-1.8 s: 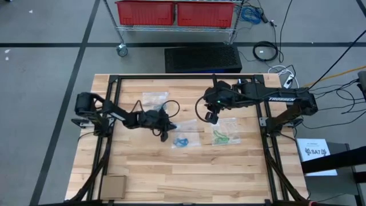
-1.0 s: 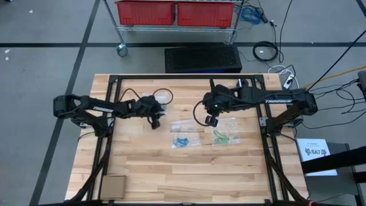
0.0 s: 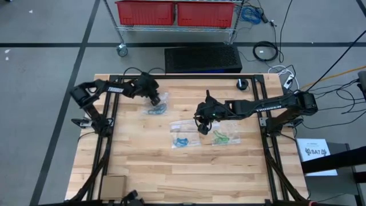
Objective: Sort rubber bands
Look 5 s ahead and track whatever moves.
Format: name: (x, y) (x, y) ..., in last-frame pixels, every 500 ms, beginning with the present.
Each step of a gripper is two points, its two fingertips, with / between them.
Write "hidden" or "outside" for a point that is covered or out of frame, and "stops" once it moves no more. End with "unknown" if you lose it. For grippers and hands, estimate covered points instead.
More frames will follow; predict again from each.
clear bag of teal rubber bands: (155, 104) (163, 107) (165, 110) (157, 124) (154, 125) hidden hidden hidden hidden (169, 126) (169, 126)
robot's left gripper: (156, 92)/(158, 95) (159, 98)/(159, 98) (164, 102)/(164, 102) (160, 109)/(160, 109) (156, 109)/(156, 109) (151, 108)/(151, 108) (151, 108)/(151, 108) (151, 117)/(151, 117) (159, 121)/(158, 128) (159, 123)/(158, 126) (158, 123)/(158, 124)
robot's right gripper: (194, 117)/(194, 115) (193, 118)/(194, 116) (186, 116)/(187, 113) (179, 117)/(180, 109) (171, 138)/(171, 132) (161, 139)/(159, 135) (158, 137)/(158, 137) (162, 126)/(162, 126) (163, 122)/(163, 122) stops

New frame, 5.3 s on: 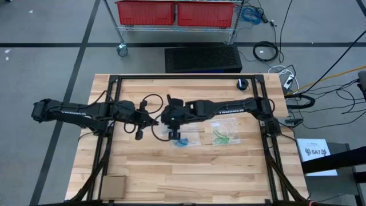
clear bag of teal rubber bands: (169, 126) (171, 128) (173, 139) (173, 142) (173, 141) (172, 141) (171, 140) (170, 140) (169, 140) (164, 140) (168, 140)
robot's left gripper: (158, 123)/(158, 124) (158, 123)/(158, 123) (156, 124)/(156, 125) (156, 126)/(156, 126) (156, 126)/(156, 126) (156, 126)/(156, 126) (156, 126)/(156, 126) (156, 126)/(156, 126) (155, 123)/(155, 123) (157, 123)/(157, 123) (159, 138)/(159, 138)
robot's right gripper: (166, 123)/(166, 120) (160, 126)/(161, 123) (187, 141)/(186, 138) (191, 158)/(190, 155) (191, 150)/(191, 147) (192, 148)/(192, 145) (191, 146)/(190, 143) (186, 147)/(185, 144) (189, 133)/(189, 133) (177, 148)/(177, 148) (195, 132)/(195, 132)

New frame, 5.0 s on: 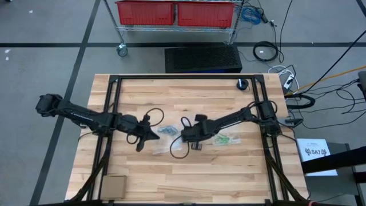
clear bag of teal rubber bands: (168, 140) (169, 140) (165, 136) (162, 134) (165, 134) (166, 132) (165, 129) (165, 128) (165, 128) (165, 126) (167, 119)
clear bag of blue rubber bands: (188, 137) (194, 126) stops
robot's left gripper: (159, 138)/(159, 138) (155, 145)/(155, 145) (158, 133)/(158, 133) (157, 131)/(157, 131) (151, 145)/(151, 145) (150, 130)/(150, 130) (151, 119)/(151, 119) (151, 120)/(151, 120) (149, 123)/(149, 123) (149, 123)/(149, 123) (146, 116)/(146, 116)
robot's right gripper: (195, 132)/(195, 132) (185, 142)/(185, 142) (174, 154)/(174, 154) (172, 129)/(172, 129) (173, 137)/(173, 137) (174, 139)/(174, 139) (174, 139)/(174, 139) (160, 128)/(161, 127) (159, 118)/(160, 113) (155, 118)/(156, 116) (155, 108)/(155, 108)

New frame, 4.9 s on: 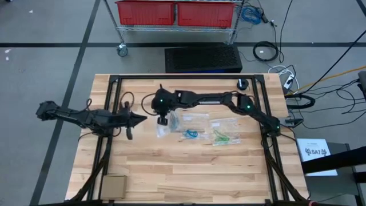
clear bag of teal rubber bands: (168, 122) (162, 105) (159, 91) (158, 88) (157, 87) (163, 91) (168, 110) (170, 119) (169, 118) (168, 117) (166, 118)
robot's left gripper: (148, 118)/(148, 118) (142, 107)/(142, 108) (145, 103)/(149, 111) (151, 98)/(156, 108) (152, 97)/(153, 99) (154, 100)/(154, 100) (159, 116)/(159, 116) (159, 120)/(159, 120) (159, 120)/(159, 120) (158, 120)/(158, 120) (157, 117)/(157, 117)
robot's right gripper: (154, 112)/(154, 112) (157, 90)/(157, 90) (158, 75)/(158, 75) (156, 72)/(156, 72) (156, 73)/(156, 73) (167, 76)/(168, 74) (175, 104)/(176, 98) (157, 123)/(156, 118) (156, 121)/(155, 118) (156, 118)/(156, 117) (163, 115)/(163, 115)

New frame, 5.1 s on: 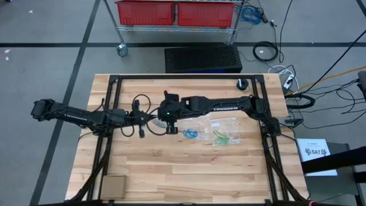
robot's left gripper: (157, 117)/(157, 117) (156, 117)/(156, 117) (155, 117)/(155, 117) (155, 117)/(155, 117) (155, 117)/(155, 117) (155, 117)/(155, 117) (154, 117)/(154, 117) (150, 119)/(150, 119) (147, 114)/(149, 119) (148, 115)/(151, 121) (159, 110)/(159, 110)
robot's right gripper: (164, 115)/(164, 115) (172, 116)/(172, 116) (163, 117)/(164, 112) (160, 119)/(160, 116) (164, 117)/(164, 116) (171, 117)/(171, 117) (180, 118)/(180, 118) (183, 118)/(183, 113) (189, 114)/(189, 109) (192, 123)/(192, 123) (205, 117)/(205, 117)

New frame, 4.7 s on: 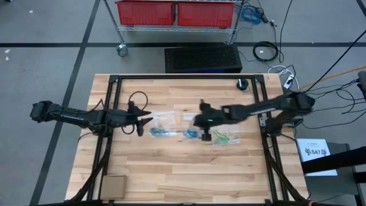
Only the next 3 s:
robot's left gripper: (151, 113)/(153, 119) (155, 109)/(155, 109) (139, 105)/(139, 105) (142, 105)/(142, 105) (140, 99)/(140, 99) stops
robot's right gripper: (194, 125)/(194, 125) (216, 115)/(216, 115) (230, 108)/(230, 108) (231, 105)/(231, 105) (231, 101)/(231, 101) stops

